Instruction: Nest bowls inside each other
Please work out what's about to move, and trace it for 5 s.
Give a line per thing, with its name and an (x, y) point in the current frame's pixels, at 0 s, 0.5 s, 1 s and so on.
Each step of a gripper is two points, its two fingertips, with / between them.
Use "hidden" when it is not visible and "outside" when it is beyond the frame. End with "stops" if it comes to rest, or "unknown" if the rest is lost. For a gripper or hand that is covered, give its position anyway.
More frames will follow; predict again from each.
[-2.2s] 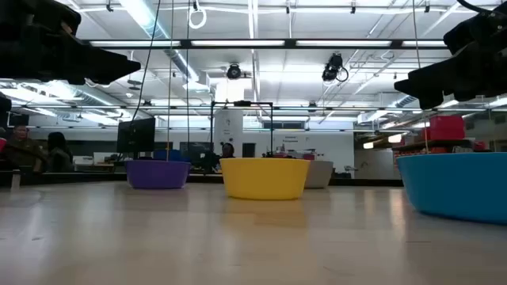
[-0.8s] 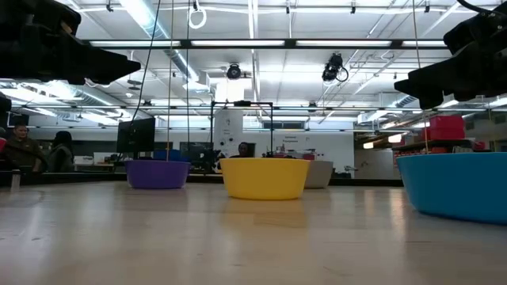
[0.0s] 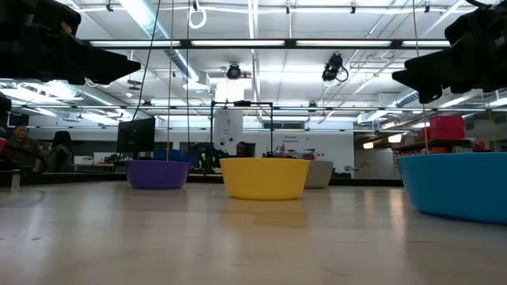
blue bowl: (479, 187) (479, 187) (479, 187) (478, 184) (470, 169) (462, 154) (408, 131) (304, 107) (295, 139) hidden hidden
robot's left gripper: (141, 68)/(128, 63) (141, 68)/(126, 59) (140, 74)/(125, 57) (139, 90)/(124, 75) (139, 97)/(124, 83) stops
robot's right gripper: (404, 68)/(392, 78) (391, 68)/(386, 80) (410, 122)/(404, 133) (450, 130)/(440, 149) (484, 149)/(472, 170) (480, 179)/(478, 182) (372, 142)/(372, 142) (317, 103)/(317, 103) (298, 145)/(298, 145) (319, 161)/(319, 161) (305, 156)/(309, 157)

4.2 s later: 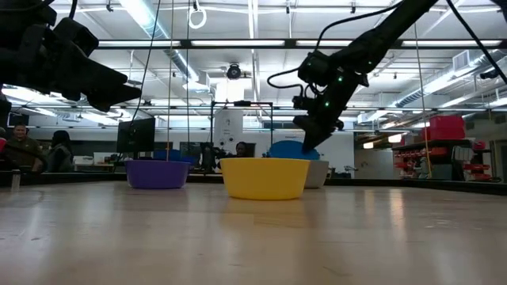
yellow bowl: (265, 178) (265, 178) (265, 178) (265, 178) (265, 178) (268, 177) (270, 175) (284, 141) (303, 146) (307, 154) (308, 159)
large grey bowl: (295, 174) (299, 174) (303, 174) (305, 174) stops
robot's right gripper: (305, 154)/(305, 154) (314, 160)/(316, 160) (292, 149)/(297, 151) (284, 130)/(286, 136) (289, 152)/(291, 157) (289, 166)/(292, 170) (284, 169)/(284, 169) (292, 118)/(292, 118) (313, 136)/(313, 136) (319, 152)/(319, 152) (315, 151)/(321, 152)

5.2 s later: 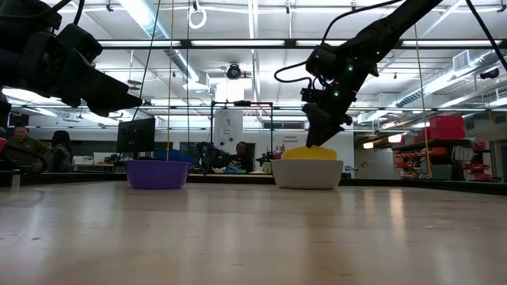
purple bowl: (157, 174) (157, 174) (157, 174) (157, 174) (157, 174) (156, 174) (175, 165) (216, 141) (270, 123) (313, 140) (309, 157)
robot's left gripper: (141, 104)/(128, 92) (141, 105)/(129, 93) (141, 105)/(129, 93) (144, 108)/(140, 99) (145, 147)/(144, 144) (163, 177)/(163, 181) (179, 171)/(179, 171) (229, 118)/(230, 118) (277, 108)/(277, 108) (330, 136)/(330, 136) (321, 153)/(321, 153)
robot's right gripper: (310, 148)/(318, 148) (310, 146)/(310, 146) (319, 162)/(319, 162) (270, 123)/(273, 128) (277, 109)/(278, 116) (314, 111)/(313, 116) (369, 65)/(364, 71) (403, 17)/(393, 26) (422, 53)/(411, 59) (419, 68)/(409, 74) (430, 64)/(417, 70)

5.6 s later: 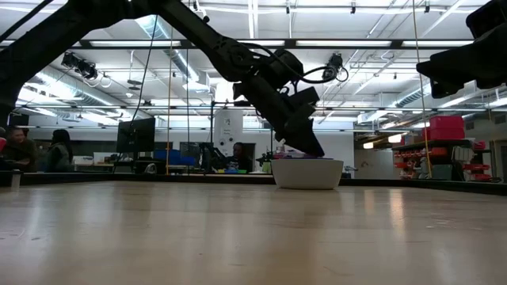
red bowl: (1, 146) (1, 146) (1, 146) (1, 146) (1, 146) (73, 135) (164, 121) (254, 107) (281, 121) (292, 141) (299, 154)
robot's left gripper: (317, 156)/(321, 155) (283, 131)/(284, 127) (164, 110)/(150, 91) (44, 122)/outside (11, 164)/outside outside (46, 146)/(45, 146) (248, 99)/(248, 99) (277, 100)/(277, 100) (299, 130)/(299, 130) (289, 144)/(289, 144)
robot's right gripper: (429, 63)/(417, 70) (430, 63)/(417, 70) (439, 60)/(423, 68) (438, 60)/(423, 69) (439, 59)/(423, 69) (439, 59)/(423, 69) (438, 59)/(423, 69) (438, 60)/(423, 69) (438, 62)/(423, 71) (441, 68)/(424, 76) (446, 67)/(428, 76)

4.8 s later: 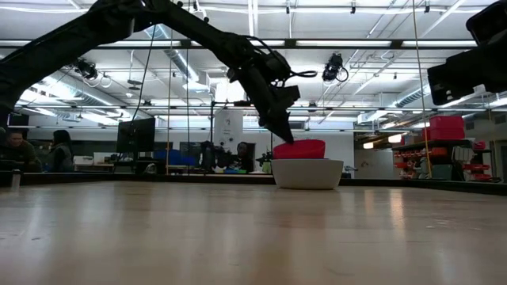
red bowl: (299, 154) (299, 154) (299, 154) (303, 165) stops
robot's left gripper: (292, 143)/(292, 143) (295, 141)/(297, 140) (295, 136)/(303, 134) (295, 153)/(302, 153) (299, 86)/(302, 81) (266, 50)/(266, 42) (186, 49)/(179, 35) (154, 70)/(145, 59) (125, 39)/(107, 23) (120, 54)/(102, 37) (135, 63)/(126, 50)
robot's right gripper: (445, 67)/(427, 76) (446, 66)/(428, 76) (446, 66)/(427, 76) (449, 66)/(429, 76) (450, 68)/(431, 78) (461, 68)/(438, 79) (461, 68)/(438, 79) (459, 69)/(437, 79) (461, 68)/(438, 79) stops

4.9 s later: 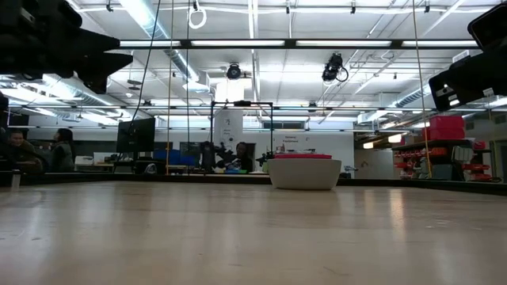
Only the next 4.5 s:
robot's left gripper: (133, 60)/(121, 46) (137, 71)/(128, 60) (136, 71)/(128, 61) (136, 71)/(128, 62) stops
robot's right gripper: (464, 69)/(441, 80) (461, 70)/(439, 80) (441, 53)/(421, 63) (417, 93)/(403, 98) stops

